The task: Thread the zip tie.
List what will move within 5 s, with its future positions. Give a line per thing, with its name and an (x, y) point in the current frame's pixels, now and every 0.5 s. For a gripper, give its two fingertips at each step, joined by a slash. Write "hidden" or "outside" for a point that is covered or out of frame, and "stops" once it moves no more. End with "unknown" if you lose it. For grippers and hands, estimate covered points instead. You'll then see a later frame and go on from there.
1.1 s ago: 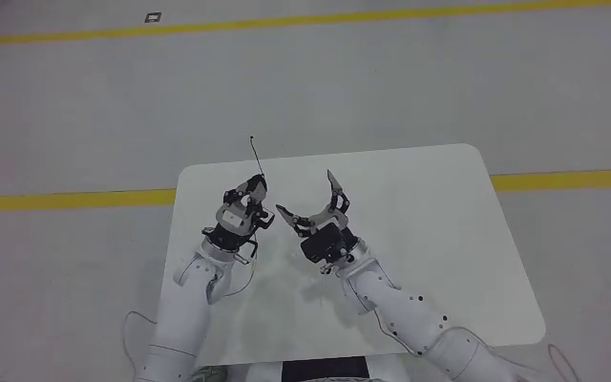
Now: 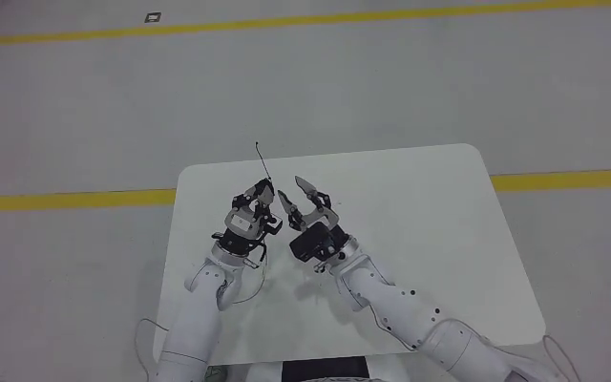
black zip tie: (264, 163) (263, 163) (263, 163) (263, 162) (263, 162) (263, 163) (264, 163) (270, 173) (280, 177) (280, 177) (286, 178)
robot's right gripper: (276, 186)/(297, 171) (268, 190)/(289, 173) (266, 186)/(282, 173) (263, 186)/(280, 172) (265, 182)/(275, 174) (264, 181)/(273, 172) (271, 177)/(271, 177) (286, 174)/(286, 174) (299, 173)/(299, 173) (298, 176)/(299, 176) (306, 174)/(306, 173)

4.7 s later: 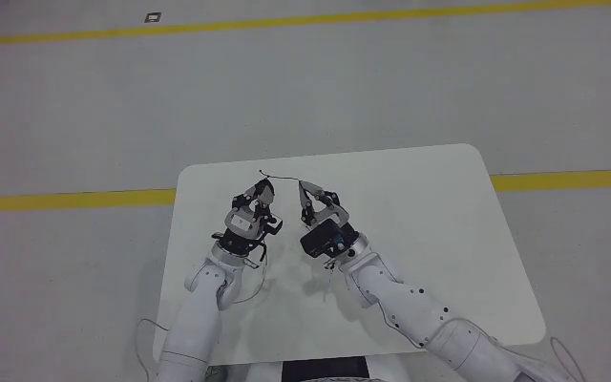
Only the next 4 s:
black zip tie: (280, 177) (290, 179) (292, 178) (291, 183) (290, 187) (290, 187) (289, 187) (293, 188) (309, 193)
robot's left gripper: (268, 175)/(267, 175) (268, 175)/(267, 175) (268, 175)/(267, 175) (268, 175)/(267, 175) (268, 175)/(267, 175) (268, 175)/(267, 175) (268, 175)/(267, 175) (268, 175)/(267, 175) (296, 179)/(295, 179)
robot's right gripper: (298, 176)/(299, 176) (309, 174)/(309, 173) (311, 174)/(312, 173) (319, 173)/(319, 172) (346, 162)/(370, 151) (350, 164)/(409, 146) (377, 156)/(413, 164) (402, 142)/(416, 166) (406, 139)/(411, 167)

